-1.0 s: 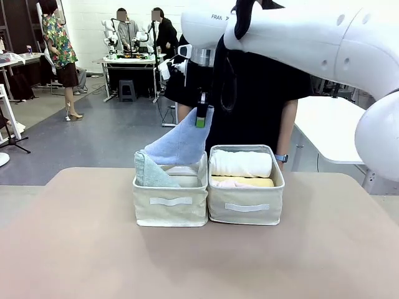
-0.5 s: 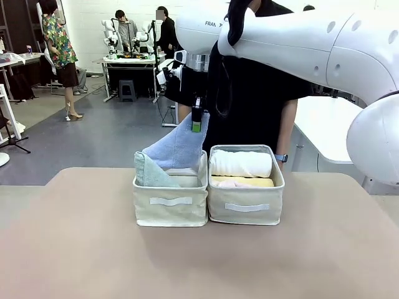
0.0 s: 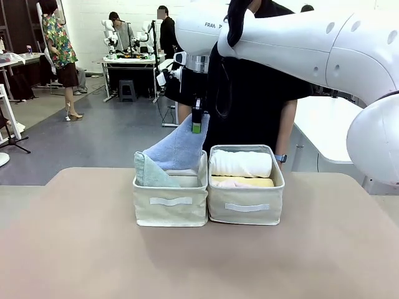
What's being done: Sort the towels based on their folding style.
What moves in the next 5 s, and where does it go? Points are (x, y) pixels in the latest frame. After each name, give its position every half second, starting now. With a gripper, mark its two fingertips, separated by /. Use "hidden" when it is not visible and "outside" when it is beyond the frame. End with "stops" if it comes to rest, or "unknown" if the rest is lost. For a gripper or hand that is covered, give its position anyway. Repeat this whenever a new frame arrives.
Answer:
blue folded towel: (180, 149) (181, 156) (183, 164) (185, 169) stops
robot's right gripper: (197, 131)/(196, 133) (201, 136)/(201, 138) (201, 149)/(201, 151) (200, 159)/(200, 161) (195, 165)/(194, 166) (193, 169)/(193, 171) (192, 167)/(191, 174) (192, 165)/(190, 173) (192, 164)/(190, 173) (196, 150)/(194, 159) (233, 117)/(229, 126)

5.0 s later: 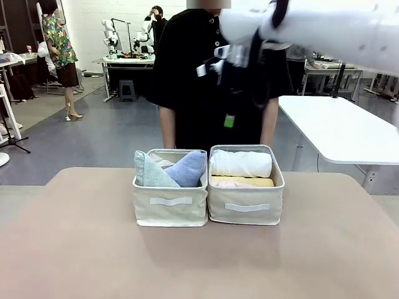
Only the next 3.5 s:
robot's right gripper: (233, 117)/(229, 126) (300, 116)/(291, 125) (313, 125)/(302, 134) (313, 123)/(302, 132) (361, 92)/(356, 98) outside outside outside

